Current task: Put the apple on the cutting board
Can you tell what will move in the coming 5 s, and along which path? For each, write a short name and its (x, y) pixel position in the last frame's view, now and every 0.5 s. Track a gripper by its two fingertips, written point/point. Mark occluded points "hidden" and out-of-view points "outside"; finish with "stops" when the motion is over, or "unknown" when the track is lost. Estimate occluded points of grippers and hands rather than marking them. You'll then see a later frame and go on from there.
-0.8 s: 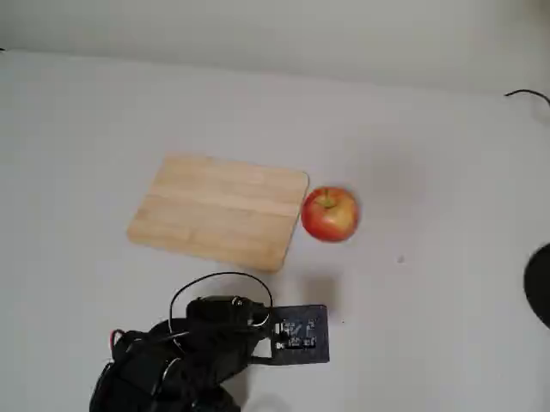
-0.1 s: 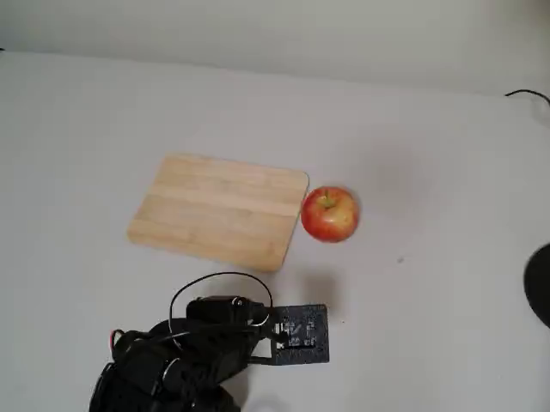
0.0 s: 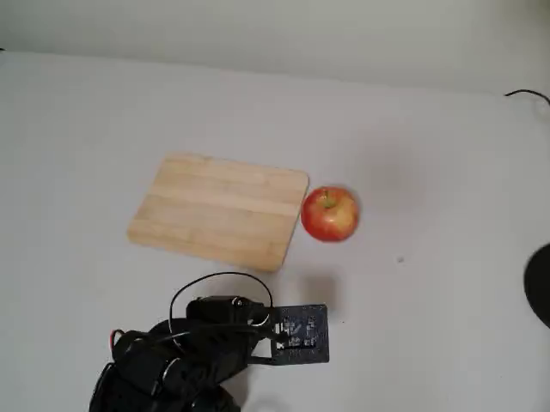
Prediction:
red-yellow apple: (330, 214) (330, 214) (330, 214) (330, 214) (330, 214) (330, 214) (330, 214) (330, 214) (331, 215) (329, 209) (265, 159)
black robot gripper: (226, 307)/(225, 314) (226, 307)/(225, 314) (226, 307)/(225, 314) (230, 295)/(230, 302) (245, 190)/(244, 198) (288, 164)/(278, 194) (335, 163)/(315, 217) (341, 176)/(322, 228) (339, 189)/(322, 230) (336, 182)/(321, 224) (266, 135)/(260, 178)

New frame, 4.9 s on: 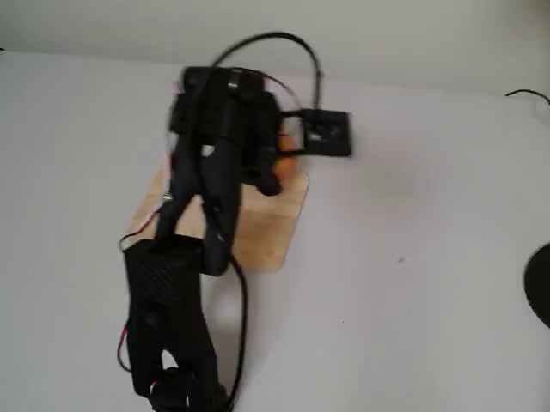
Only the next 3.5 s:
red-yellow apple: (269, 157) (241, 175) (213, 192) (208, 194) stops
black robot gripper: (270, 133)/(263, 175) (240, 150)/(238, 193) (210, 168)/(214, 211) (204, 160)/(209, 214) (199, 150)/(206, 213) (186, 143)/(196, 205) (164, 147)/(176, 199) (187, 191)/(188, 206)

